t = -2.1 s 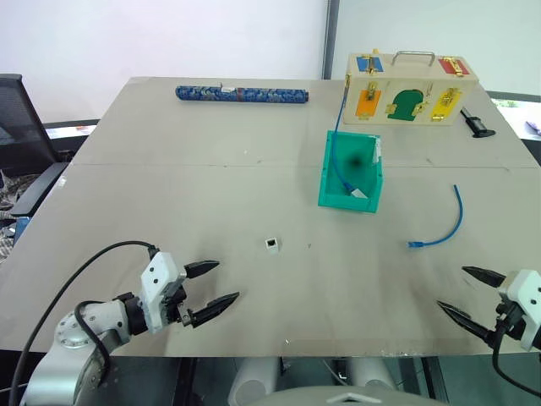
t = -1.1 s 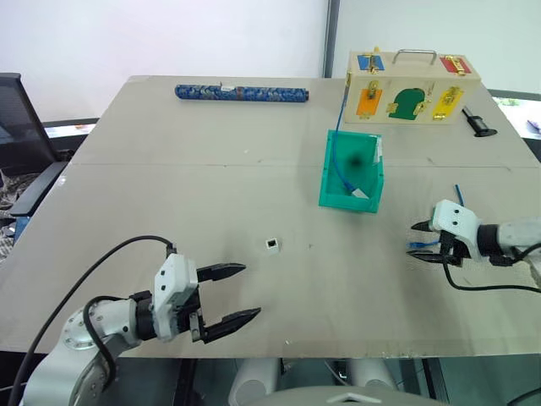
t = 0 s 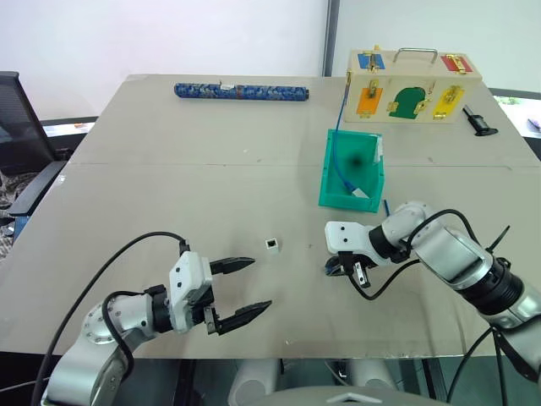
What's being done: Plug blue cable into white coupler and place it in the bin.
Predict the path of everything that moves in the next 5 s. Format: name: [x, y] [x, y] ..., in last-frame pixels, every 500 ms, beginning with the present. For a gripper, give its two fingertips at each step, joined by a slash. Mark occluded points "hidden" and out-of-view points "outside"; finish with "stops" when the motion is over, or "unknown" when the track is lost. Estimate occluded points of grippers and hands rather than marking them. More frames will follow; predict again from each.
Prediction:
blue network cable: [372, 250] [368, 251] [376, 252] [374, 251] [375, 253] [395, 220] [418, 171] [420, 163] [417, 163] [413, 163] [412, 164]
left gripper: [255, 260]/[272, 301] [276, 262]/[291, 304] [305, 244]/[316, 285] [319, 246]/[324, 281] [329, 259]/[331, 273] [338, 237]/[339, 244] [349, 197]/[348, 206] [348, 188]/[345, 200] [346, 188]/[344, 200] [342, 190]/[342, 201] [307, 196]/[312, 208]
right gripper: [325, 266]/[325, 273] [322, 259]/[329, 295] [369, 255]/[362, 305] [405, 263]/[390, 312] [407, 264]/[388, 314] [396, 249]/[378, 282] [374, 221]/[360, 230] [347, 191]/[339, 194] [347, 191]/[340, 193] [348, 192]/[343, 194] [351, 195]/[347, 196]

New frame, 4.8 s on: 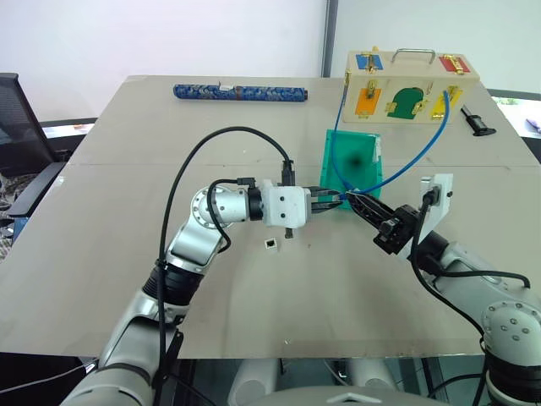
blue network cable: [414, 161] [409, 168] [410, 167] [410, 168] [394, 160] [362, 158] [337, 162] [333, 164] [323, 167] [312, 174] [302, 181]
white coupler: [271, 245] [271, 245] [271, 245] [270, 243] [308, 235] [326, 234] [328, 236] stops
left gripper: [341, 192]/[342, 202] [256, 203]/[266, 217] [260, 220]/[270, 239] [269, 240]/[274, 250] [307, 232]/[311, 242] [325, 231]/[328, 241] stops
right gripper: [350, 193]/[346, 194] [353, 197]/[349, 199] [354, 198]/[349, 199] [355, 199]/[350, 200] [350, 207]/[345, 210] [341, 215]/[338, 219] [335, 220]/[332, 224] [334, 221]/[331, 226] [332, 223]/[331, 229] stops

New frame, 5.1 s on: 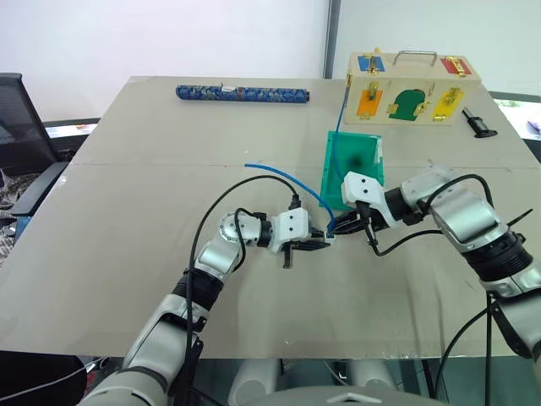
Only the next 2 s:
blue network cable: [300, 183] [308, 177] [303, 82] [331, 137] [334, 140]
white coupler: [330, 238] [333, 239] [356, 153] [360, 182] [360, 180]
left gripper: [328, 234]/[330, 244] [331, 235]/[335, 245] [357, 153]/[361, 158] [369, 150]/[372, 155] [282, 180]/[298, 198]
right gripper: [330, 225]/[330, 233] [333, 166]/[326, 204] [435, 211]/[395, 239] [445, 208]/[399, 230] [450, 214]/[410, 240]

